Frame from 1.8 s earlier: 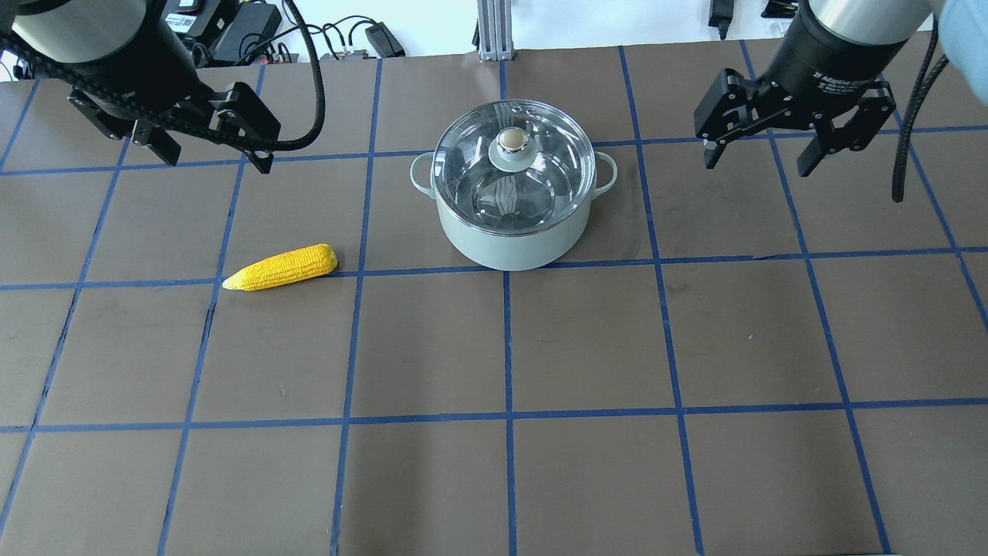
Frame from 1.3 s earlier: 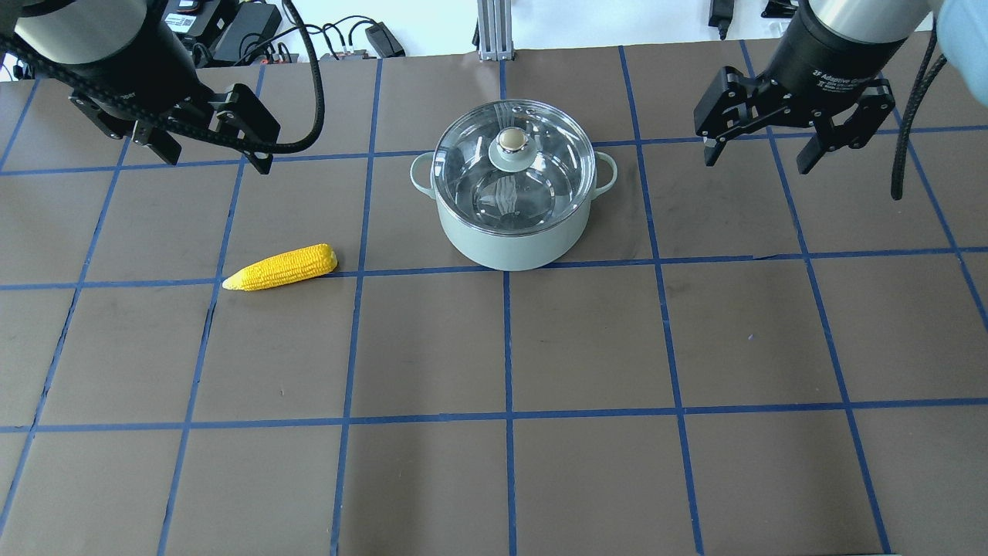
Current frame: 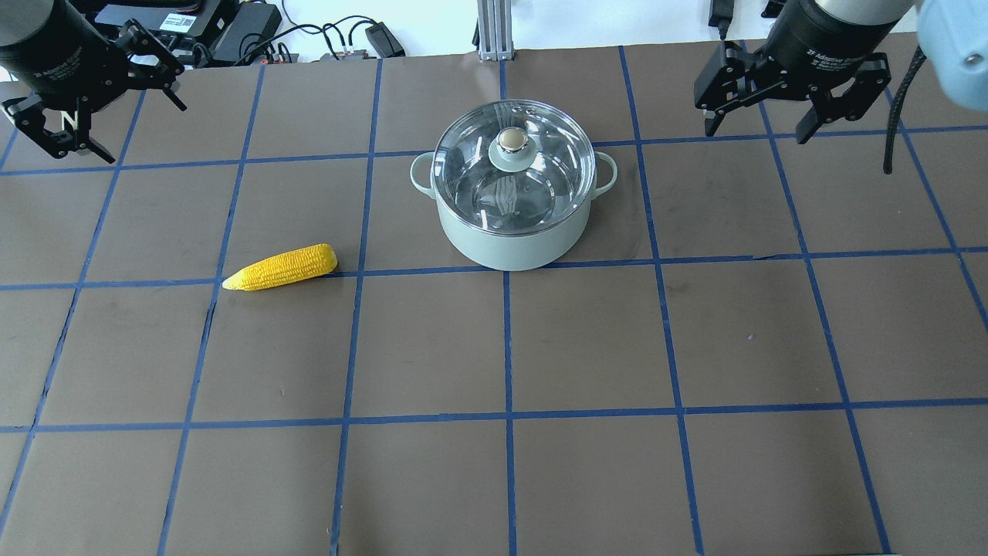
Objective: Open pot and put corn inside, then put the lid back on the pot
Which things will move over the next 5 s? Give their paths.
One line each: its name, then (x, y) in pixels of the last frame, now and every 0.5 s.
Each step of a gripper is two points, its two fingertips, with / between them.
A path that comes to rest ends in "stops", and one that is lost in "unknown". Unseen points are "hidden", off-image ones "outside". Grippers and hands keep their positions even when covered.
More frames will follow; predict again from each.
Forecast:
yellow corn cob: (282, 267) (282, 267) (282, 267) (282, 267) (282, 267) (282, 267) (282, 267) (282, 267) (285, 264) (289, 260) (287, 238)
robot's left gripper: (112, 156)/(179, 111) (140, 156)/(182, 98) (185, 187)/(204, 130) (230, 237)/(238, 188) (261, 254)/(263, 207) (280, 270)/(281, 224) (289, 287)/(290, 242) (292, 292)/(294, 249) (301, 284)/(302, 256) (308, 264)/(308, 246) (302, 252)/(307, 232)
robot's right gripper: (713, 129)/(798, 136) (714, 126)/(798, 133) (714, 122)/(798, 129) (714, 122)/(798, 129) (714, 123)/(798, 130) (701, 101)/(783, 109) (579, 72)/(648, 88) (494, 98)/(552, 118) (491, 120)/(549, 132) (492, 143)/(551, 150) (493, 143)/(545, 149)

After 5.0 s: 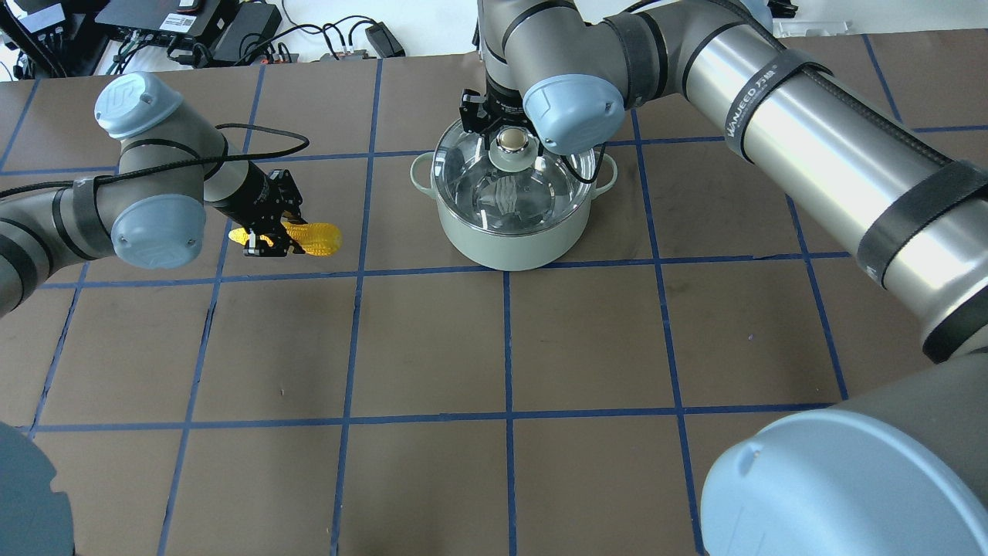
yellow corn cob: (287, 238) (283, 230) (289, 213) (301, 197) (323, 181) (405, 164) (464, 152) (479, 153) (489, 155) (496, 154) (504, 153)
glass pot lid with knob: (514, 165) (514, 165) (529, 148) (565, 131) (638, 133) (738, 156) (754, 160) stops
robot's left gripper: (302, 252)/(307, 232) (295, 243)/(301, 224) (296, 229)/(302, 210) (318, 211)/(322, 191) (358, 185)/(360, 164) (419, 175)/(422, 154) (475, 170)/(478, 147) (501, 161)/(503, 139) (507, 164)/(509, 142) (511, 168)/(511, 147) (522, 164)/(523, 143)
robot's right gripper: (493, 143)/(545, 149) (500, 144)/(535, 149) (500, 134)/(533, 139) (546, 104)/(583, 109) (653, 107)/(694, 111) (728, 126)/(772, 127) (741, 127)/(786, 128) stops

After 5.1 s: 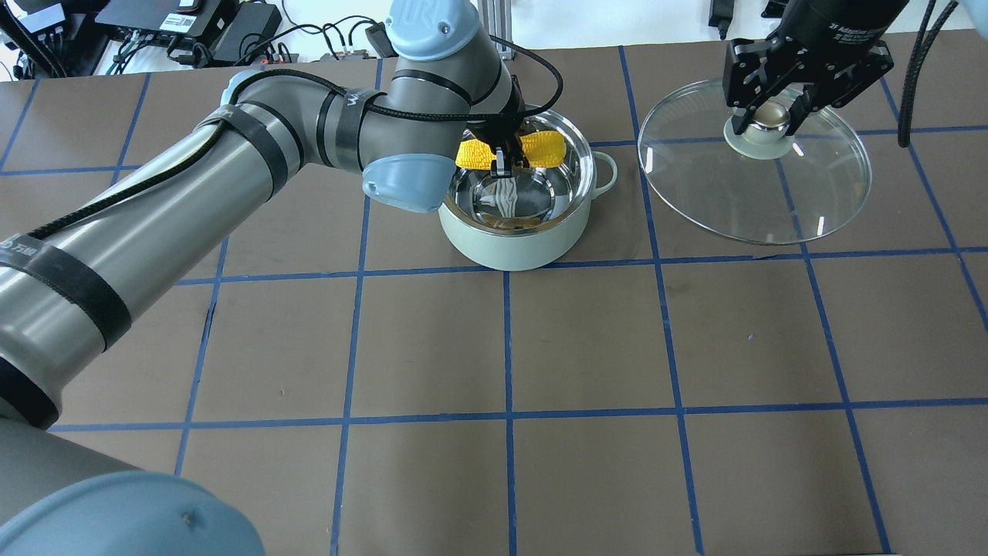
yellow corn cob: (506, 153) (514, 159) (514, 162) (514, 159) (514, 153) (515, 160) (516, 175) stops
glass pot lid with knob: (755, 161) (755, 160) (755, 159) (755, 159) (754, 158) (753, 157) (753, 156) (735, 127) (606, 125) (526, 140) (492, 152)
robot's left gripper: (525, 166)/(526, 145) (528, 170)/(529, 149) (527, 174)/(528, 154) (528, 169)/(529, 149) (528, 165)/(529, 141) (526, 173)/(528, 124) (523, 168)/(532, 111) (477, 110)/(508, 52) (366, 82)/(416, 37) (258, 101)/(325, 64) (219, 114)/(297, 84)
robot's right gripper: (742, 128)/(786, 129) (742, 128)/(787, 128) (741, 126)/(786, 127) (741, 126)/(786, 126) (741, 126)/(785, 126) (740, 126)/(785, 126) (740, 125)/(785, 126) (730, 101)/(773, 102) (613, 93)/(651, 96) (506, 117)/(541, 121) (474, 123)/(508, 131)

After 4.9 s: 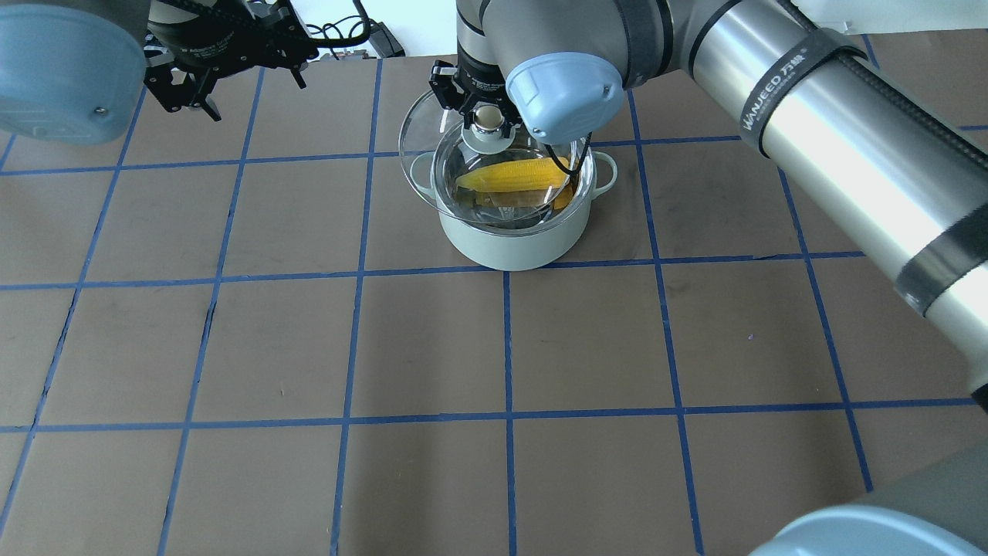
glass pot lid with knob: (491, 153) (497, 148) (508, 153) (511, 157) (514, 162) stops
robot's left gripper: (223, 110)/(299, 80) (217, 116)/(296, 85) (215, 114)/(294, 83) (215, 120)/(295, 90) (214, 123)/(295, 92) (215, 123)/(295, 92) (214, 122)/(294, 92) (213, 122)/(294, 91) (213, 122)/(294, 91) (213, 131)/(294, 101) (223, 134)/(306, 114)
robot's right gripper: (478, 124)/(512, 131) (479, 121)/(512, 125) (506, 127)/(539, 128) (505, 129)/(538, 132) (502, 135)/(535, 138) stops

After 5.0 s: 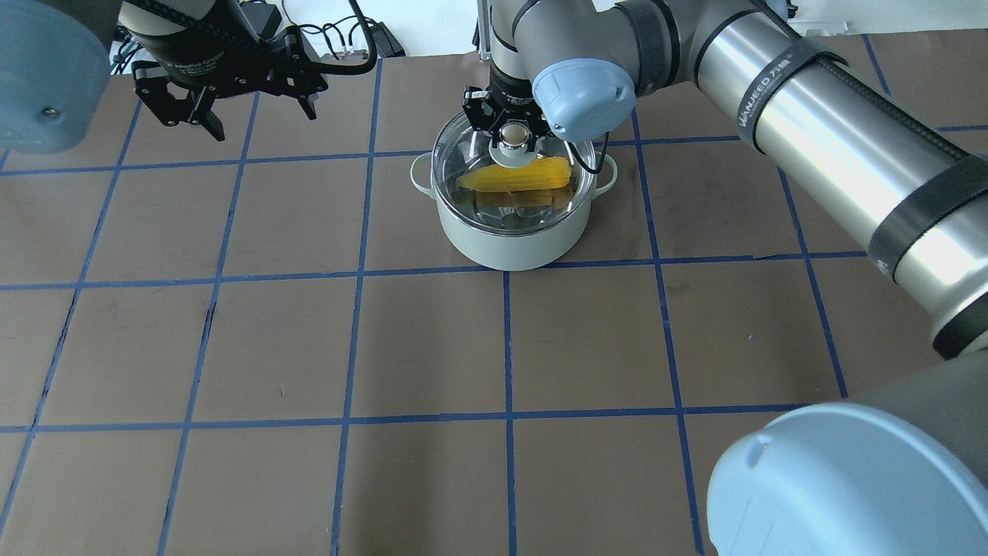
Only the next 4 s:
robot's left gripper: (223, 134)/(306, 114) (237, 124)/(322, 110) (237, 121)/(321, 109) (236, 118)/(320, 107) (235, 118)/(320, 106) (229, 118)/(314, 105) (227, 137)/(313, 122) stops
robot's right gripper: (502, 142)/(534, 145) (502, 143)/(534, 147) (503, 150)/(535, 153) (494, 139)/(546, 144) (571, 106)/(641, 107) (670, 158)/(754, 157) (679, 169)/(764, 167) stops

